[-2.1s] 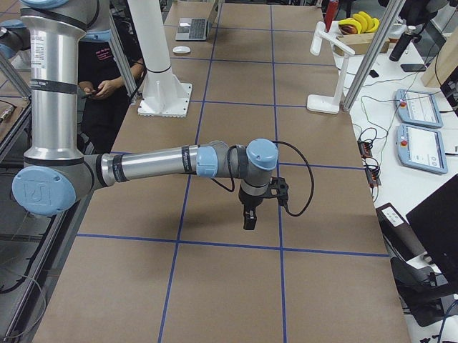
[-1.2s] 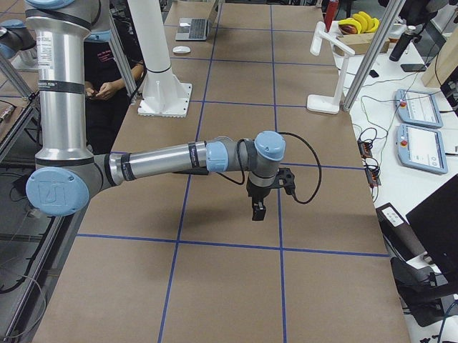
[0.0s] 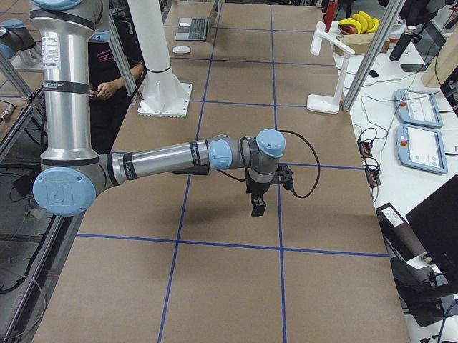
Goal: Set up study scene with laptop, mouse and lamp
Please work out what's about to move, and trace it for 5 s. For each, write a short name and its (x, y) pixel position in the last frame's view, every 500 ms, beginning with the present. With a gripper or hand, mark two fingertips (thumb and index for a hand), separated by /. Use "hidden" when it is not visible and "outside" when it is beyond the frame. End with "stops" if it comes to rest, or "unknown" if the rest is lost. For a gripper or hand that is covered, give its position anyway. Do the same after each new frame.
hand on the left: (93, 91)/(93, 96) (94, 91)/(93, 96) (95, 91)/(94, 95) (96, 91)/(94, 95) (96, 91)/(94, 96) outside outside outside (104, 91)/(100, 98) stops
hand on the right: (98, 88)/(94, 96) (98, 87)/(96, 94) (99, 86)/(97, 93) (99, 86)/(97, 93) (99, 86)/(97, 93) (98, 87)/(96, 94) (97, 88)/(96, 95) (102, 94)/(101, 101) (109, 100)/(108, 108) stops
robot's left gripper: outside outside outside outside outside (230, 4)/(219, 2) (228, 9)/(217, 5) (226, 11)/(215, 6) (220, 10)/(211, 5) (217, 9)/(213, 7) (216, 9)/(215, 8)

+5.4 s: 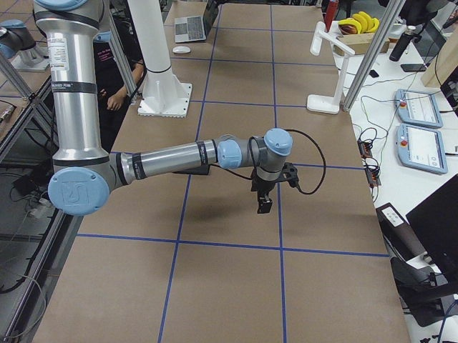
grey laptop: (196, 26) (198, 25) (199, 25) (212, 26) (226, 27) (240, 29) (254, 33) (256, 41) (258, 49) (260, 55) (262, 61)
robot's left gripper: (214, 7)/(214, 7) (214, 6)/(213, 6) (217, 4)/(216, 4) (224, 2)/(224, 2) outside outside outside (276, 5)/(275, 5) (277, 15)/(276, 15) (278, 22)/(278, 21) (283, 36)/(282, 36)
robot's right gripper: (254, 192)/(260, 212) (253, 191)/(259, 212) (253, 190)/(259, 210) (254, 189)/(260, 209) (254, 188)/(261, 208) (257, 185)/(264, 204) (260, 180)/(268, 200) (261, 179)/(268, 198) stops

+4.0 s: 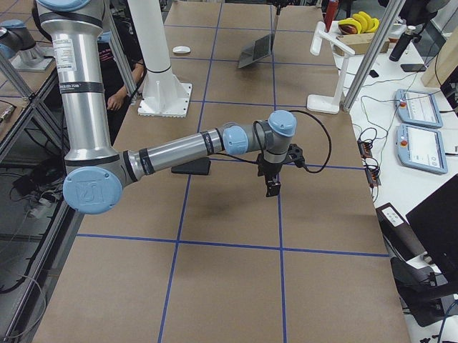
grey laptop: (258, 49) (260, 55) (262, 61) (262, 64) (261, 67) (261, 69) (261, 70) (262, 70) (266, 72) (270, 73) (272, 73)
hand on the right: (109, 101)/(108, 109) (109, 101)/(108, 109) (109, 101)/(108, 109) (109, 101)/(108, 109) (109, 101)/(108, 109) (107, 97)/(106, 105) (105, 92)/(103, 100) (102, 86)/(100, 94) stops
robot's left gripper: (278, 15)/(277, 15) (278, 22)/(277, 22) (283, 37)/(282, 37) (285, 39)/(285, 39) (284, 41)/(283, 41) (281, 47)/(280, 47) (281, 47)/(280, 47) (282, 45)/(281, 45) (287, 48)/(286, 48) (290, 49)/(289, 49) (290, 50)/(289, 50)
robot's right gripper: (260, 177)/(269, 196) (260, 176)/(268, 196) (260, 176)/(269, 195) (260, 175)/(268, 194) (260, 176)/(268, 195) (260, 175)/(268, 194) (261, 172)/(269, 191) (261, 168)/(270, 187) stops

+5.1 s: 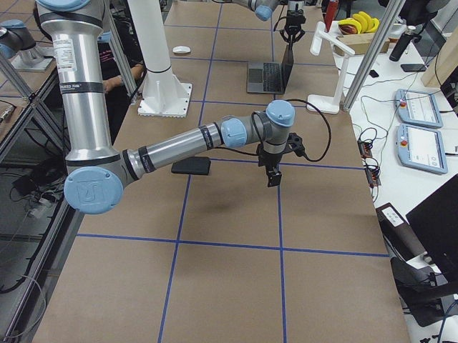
robot's left gripper: (290, 50)/(289, 50) (293, 49)/(287, 49) (293, 37)/(282, 38) (282, 21)/(271, 23) (263, 11)/(253, 13) (261, 9)/(251, 12) stops
robot's right gripper: (261, 167)/(270, 185) (261, 166)/(270, 185) (258, 159)/(267, 177) (240, 136)/(245, 153) (216, 137)/(218, 155) (204, 157)/(203, 176) (200, 158)/(199, 176) (195, 156)/(194, 173) (193, 159)/(192, 172) stops

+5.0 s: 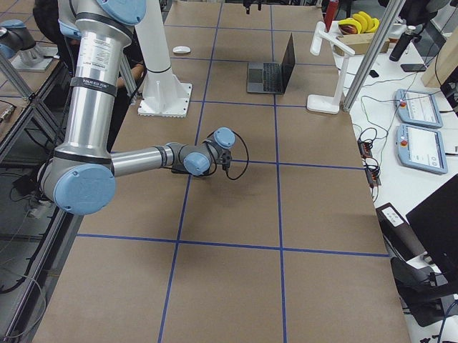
black mouse pad: (191, 166) (191, 166) (191, 166) (191, 166) (191, 166) (191, 166) (191, 166) (191, 166) (191, 165) (194, 164) (201, 160)
robot's right gripper: (195, 162)/(194, 174) (203, 159)/(201, 170) (204, 160)/(203, 171) (202, 162)/(200, 171) (201, 163)/(200, 171) (201, 163)/(200, 171) (200, 163)/(199, 173) (198, 163)/(197, 173) (198, 164)/(197, 173) (199, 167)/(199, 170) (204, 162)/(204, 163)

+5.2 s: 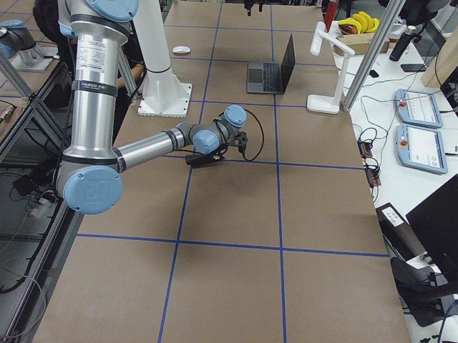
black mouse pad: (204, 159) (230, 141) (245, 126) (255, 111) (264, 97) (270, 93) (273, 97) (271, 105) (268, 114) stops
robot's left gripper: (259, 12)/(249, 16) (255, 6)/(249, 12) (236, 12)/(236, 19) (219, 22)/(218, 29) (206, 32)/(205, 41) (203, 33)/(202, 41) (202, 34)/(201, 42) (201, 34)/(200, 42) (198, 35)/(197, 44) (190, 38)/(187, 46) (188, 41)/(187, 49)
robot's right gripper: (211, 155)/(211, 156) (233, 136)/(233, 137) (251, 107)/(251, 108) (261, 91)/(261, 92) (270, 84)/(270, 85) (272, 84)/(272, 85) (270, 81)/(270, 82) (267, 79)/(271, 87) (266, 77)/(273, 88) (264, 83)/(273, 95) (262, 89)/(272, 100)

